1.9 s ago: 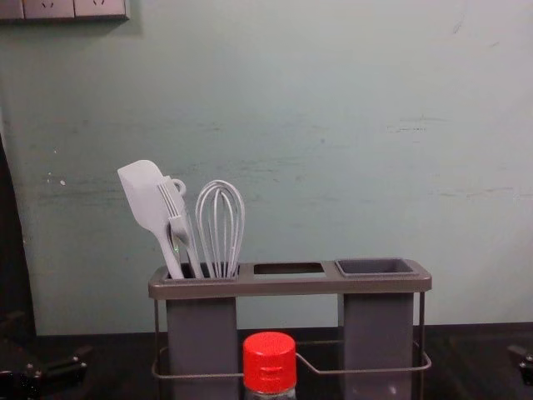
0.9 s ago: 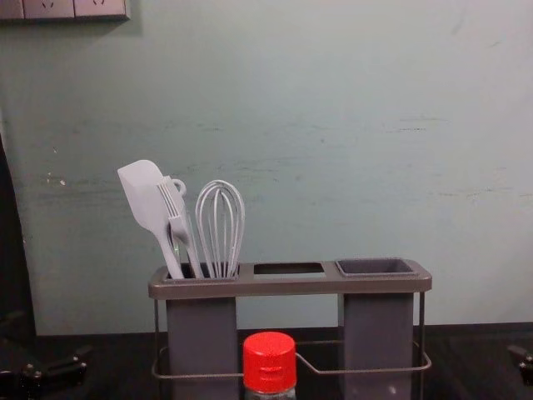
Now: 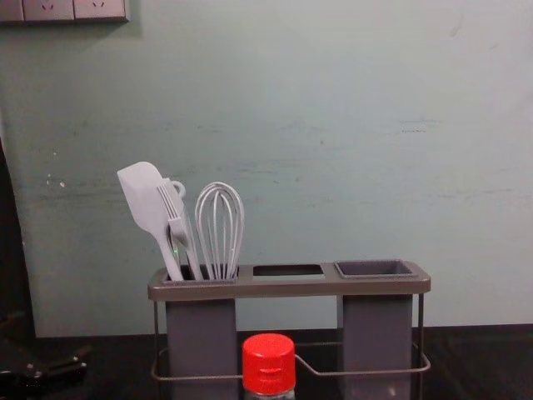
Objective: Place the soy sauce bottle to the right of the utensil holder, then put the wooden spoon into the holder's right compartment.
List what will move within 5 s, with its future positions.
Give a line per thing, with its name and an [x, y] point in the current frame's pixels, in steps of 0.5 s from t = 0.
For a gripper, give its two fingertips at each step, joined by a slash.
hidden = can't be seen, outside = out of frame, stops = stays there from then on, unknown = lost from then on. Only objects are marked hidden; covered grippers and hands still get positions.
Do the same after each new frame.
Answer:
soy sauce bottle with red cap: [269, 383] [269, 383] [269, 383] [269, 383] [269, 383] [269, 383] [269, 383] [258, 381] [276, 353] [341, 328] [406, 313]
robot's right gripper: outside outside outside outside/[334, 361] [207, 391]/[294, 336] [202, 386]/[290, 332] [209, 380]/[279, 337] [206, 381]/[241, 358] [216, 277]/[252, 261] [304, 233]/[335, 219] [344, 215]/[373, 201]

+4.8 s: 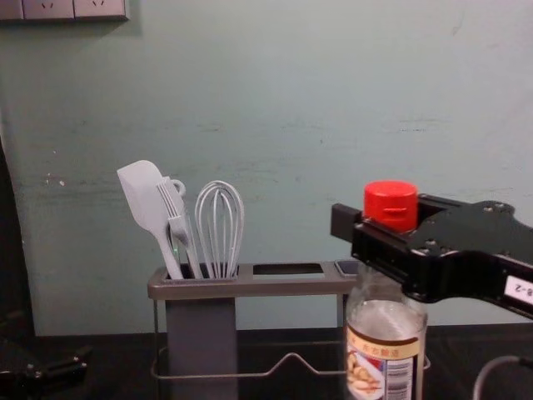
soy sauce bottle with red cap: [386, 315] [435, 310] [483, 306] [504, 313] [491, 316] [471, 319] [458, 328] [453, 335] stops
robot's right gripper: [339, 220]/[368, 206] [372, 213]/[399, 199] [445, 204]/[471, 193] [471, 234]/[496, 225] [462, 233]/[484, 227] [445, 245]/[466, 241] [432, 257]/[453, 253] [419, 263]/[457, 257] [430, 212]/[488, 200] [453, 220]/[516, 202] [443, 381]/[500, 335]

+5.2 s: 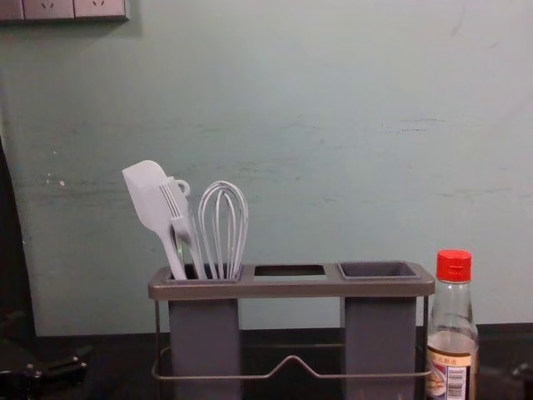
robot's right gripper: outside/[481, 380] outside outside outside outside outside outside outside outside outside outside

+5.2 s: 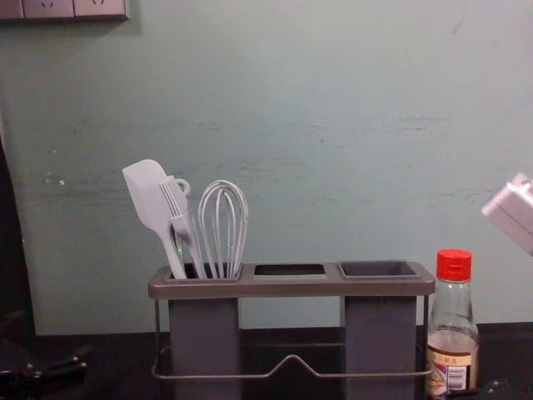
wooden spoon: hidden hidden hidden hidden hidden [455, 335] [435, 216] [398, 145] [354, 119] [340, 150] [341, 194]
robot's right gripper: outside outside outside outside outside [382, 332]/[415, 289] [355, 180]/[398, 149] [321, 82]/[368, 62] [292, 61]/[336, 54] [288, 88]/[331, 87] [290, 131]/[332, 128]

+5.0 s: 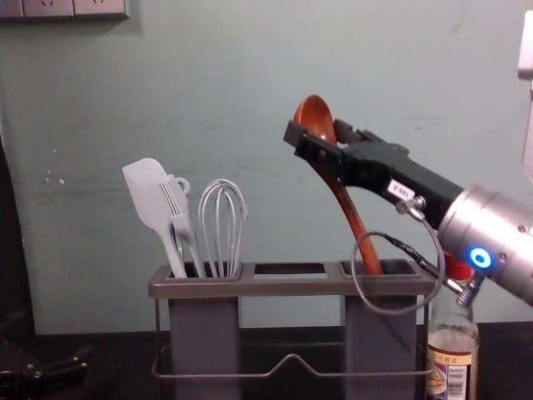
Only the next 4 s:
wooden spoon: [341, 194] [358, 259] [362, 281] [358, 277] stops
robot's right gripper: [290, 131]/[332, 128] [296, 175]/[338, 167] [291, 129]/[343, 121] [375, 58]/[427, 53] [474, 104]/[528, 91] [490, 262]/outside [485, 319]/outside stops

